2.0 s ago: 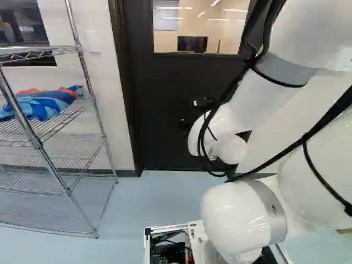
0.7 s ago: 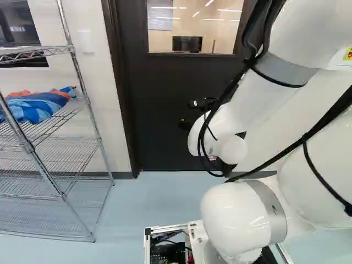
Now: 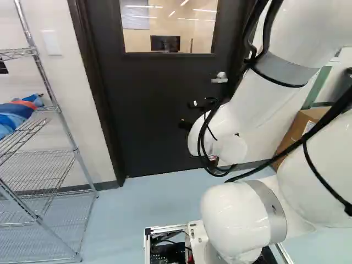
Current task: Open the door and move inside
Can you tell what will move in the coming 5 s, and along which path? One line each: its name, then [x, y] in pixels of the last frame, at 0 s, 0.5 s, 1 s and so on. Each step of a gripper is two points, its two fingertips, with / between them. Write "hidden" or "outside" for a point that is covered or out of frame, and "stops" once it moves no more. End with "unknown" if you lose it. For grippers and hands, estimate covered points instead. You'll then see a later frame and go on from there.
dark door with window and silver handle: [162, 83] [145, 85] [143, 85] [142, 86] [141, 88] stops
robot's right gripper: [182, 120]/[206, 118] [182, 120]/[206, 118] [182, 120]/[206, 118] [182, 120]/[206, 118] [182, 120]/[206, 118] [182, 120]/[206, 118] [182, 116]/[205, 115] [181, 107]/[204, 106] [181, 99]/[204, 98] [181, 91]/[204, 91] [181, 84]/[204, 84]

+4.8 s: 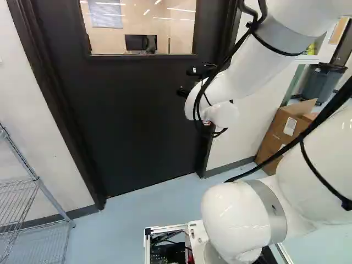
robot's right gripper: [181, 87]/[204, 87] [181, 79]/[204, 79] [180, 74]/[203, 74] [178, 73]/[201, 73] [178, 76]/[200, 77] [179, 82]/[200, 82] [179, 88]/[199, 88] [179, 93]/[198, 93] [179, 95]/[199, 96] [181, 93]/[200, 95] [180, 91]/[198, 94]

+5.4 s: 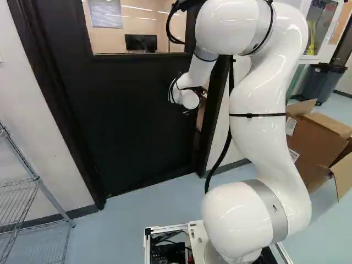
dark door with window and silver handle: [133, 87] [131, 86] [129, 86] [127, 85] [127, 85] [125, 85] [121, 83] [119, 83] stops
robot's right gripper: [176, 89]/[194, 92] [172, 87]/[189, 90] [169, 87]/[186, 90] [156, 93]/[174, 92] [144, 98]/[161, 93] [137, 97]/[154, 92] [130, 96]/[147, 91] [131, 97]/[148, 92] [134, 99]/[152, 94] [141, 100]/[159, 96] [149, 101]/[169, 98]

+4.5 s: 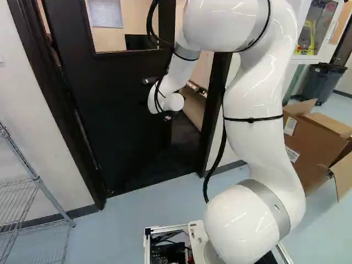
dark door with window and silver handle: [118, 82] [118, 82] [118, 82] [118, 82] [118, 82] [118, 82] [118, 82] [126, 83] [144, 83] [156, 84] [158, 87]
robot's right gripper: [141, 100]/[159, 96] [149, 101]/[169, 98] [158, 103]/[177, 100] [165, 105]/[185, 103] [173, 106]/[193, 104] [176, 108]/[197, 105] stops

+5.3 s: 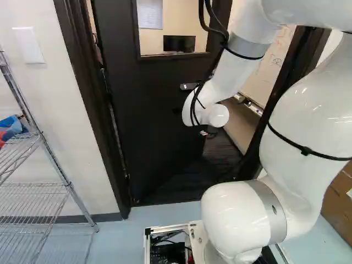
dark door with window and silver handle: [159, 89] [163, 91] [163, 92] [163, 92] [163, 92] [159, 91] [153, 90] [148, 89] [144, 88] [139, 88] [136, 88]
robot's right gripper: [176, 108]/[197, 105] [176, 108]/[197, 105] [176, 108]/[197, 105] [177, 104]/[198, 103] [176, 98]/[197, 99] [170, 96]/[191, 97] [164, 95]/[184, 95] [158, 94]/[178, 94] [153, 92]/[172, 93] [149, 92]/[168, 91] [145, 92]/[164, 91]

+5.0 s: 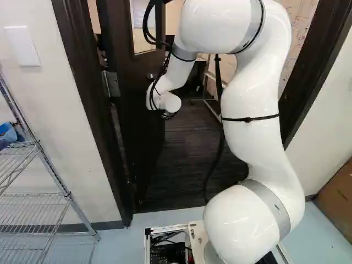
dark door with window and silver handle: [136, 88] [133, 88] [129, 88] [125, 88] [121, 88] [118, 89] stops
robot's right gripper: [145, 92]/[164, 91] [141, 91]/[160, 90] [138, 91]/[156, 89] [134, 91]/[152, 88] [130, 91]/[148, 88] [127, 91]/[145, 87] [126, 91]/[144, 87] [131, 91]/[149, 87] [139, 91]/[156, 87] [146, 91]/[164, 88] [153, 91]/[171, 88]

